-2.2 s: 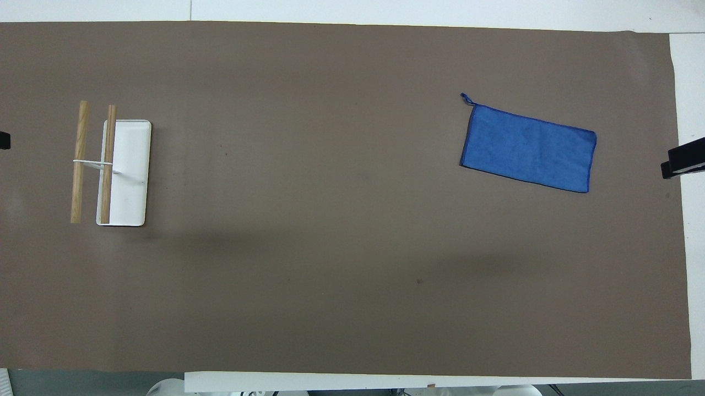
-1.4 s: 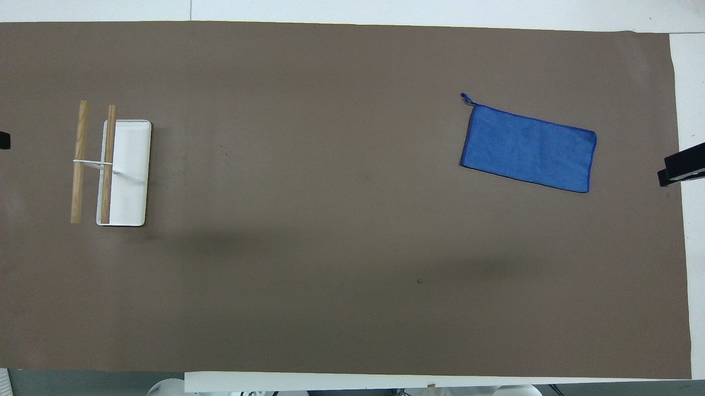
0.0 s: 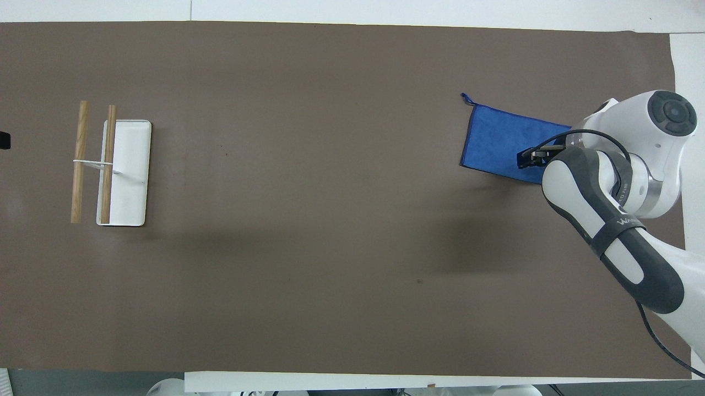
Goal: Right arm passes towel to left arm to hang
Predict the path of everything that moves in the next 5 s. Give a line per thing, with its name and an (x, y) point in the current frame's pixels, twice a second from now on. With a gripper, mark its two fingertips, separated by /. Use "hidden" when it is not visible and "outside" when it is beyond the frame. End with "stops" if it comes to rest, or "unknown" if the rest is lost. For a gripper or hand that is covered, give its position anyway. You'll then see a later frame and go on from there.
blue towel: (529, 147) (529, 147) (529, 147) (527, 149) (520, 153) (449, 150) (372, 147) (287, 151) (256, 159) (236, 165) (237, 165)
left gripper: (9, 135)/(9, 147) (9, 135)/(9, 147) (9, 135)/(9, 147) (9, 135)/(9, 147) (9, 135)/(9, 147) (13, 150)/(19, 165) (27, 162)/(34, 184) (130, 136)/(90, 191) (173, 125)/(150, 187) (191, 126)/(174, 181) (203, 137)/(188, 179)
right gripper: (519, 156)/(522, 166) (519, 156)/(523, 166) (516, 154)/(520, 163) (520, 155)/(522, 162) (522, 150)/(523, 157) (465, 132)/(466, 138) (398, 117)/(399, 123) (305, 124)/(306, 130) (264, 129)/(265, 135) (243, 137)/(244, 144) (242, 137)/(243, 144)

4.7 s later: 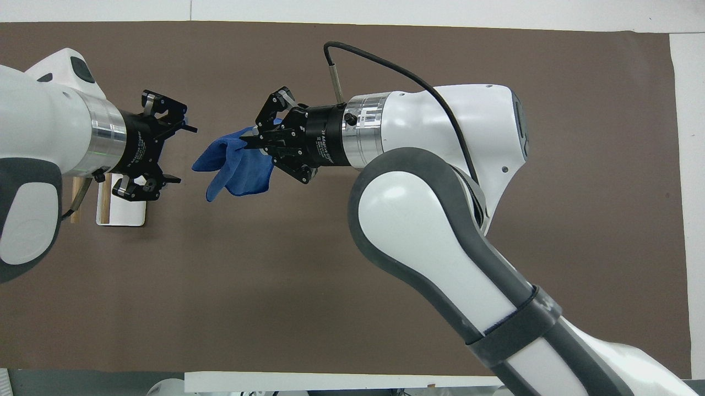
blue towel: (237, 165) (238, 165) (239, 166) (235, 174) (196, 176) (144, 163) (91, 156) (77, 156) (79, 156) stops
left gripper: (196, 130)/(180, 180) (208, 142)/(195, 178) (208, 157)/(203, 173) (199, 159)/(196, 165) (164, 147)/(161, 153) (94, 138)/(92, 144) outside outside outside outside (13, 143)/(8, 150)
right gripper: (242, 137)/(243, 144) (242, 137)/(243, 144) (242, 137)/(243, 144) (241, 133)/(247, 149) (249, 120)/(273, 160) (358, 102)/(369, 125) (487, 96)/(490, 110) (593, 120)/(594, 137) (630, 140)/(630, 159) (631, 138)/(630, 157) (640, 145)/(636, 162)

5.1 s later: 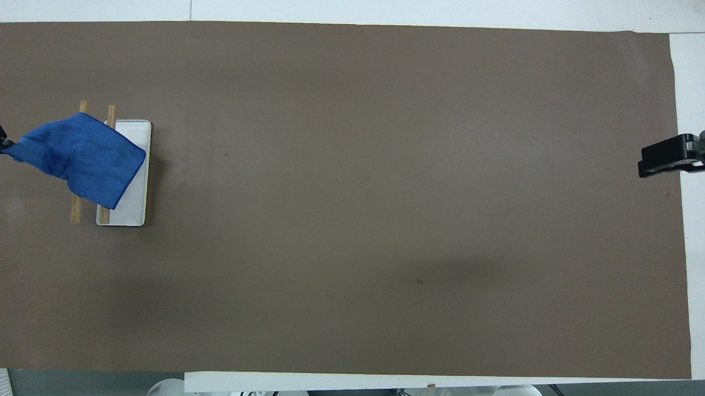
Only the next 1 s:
blue towel: (85, 156) (98, 158) (99, 158)
left gripper: (13, 143)/(8, 150) (30, 125)/(11, 152) (14, 150)/(1, 175)

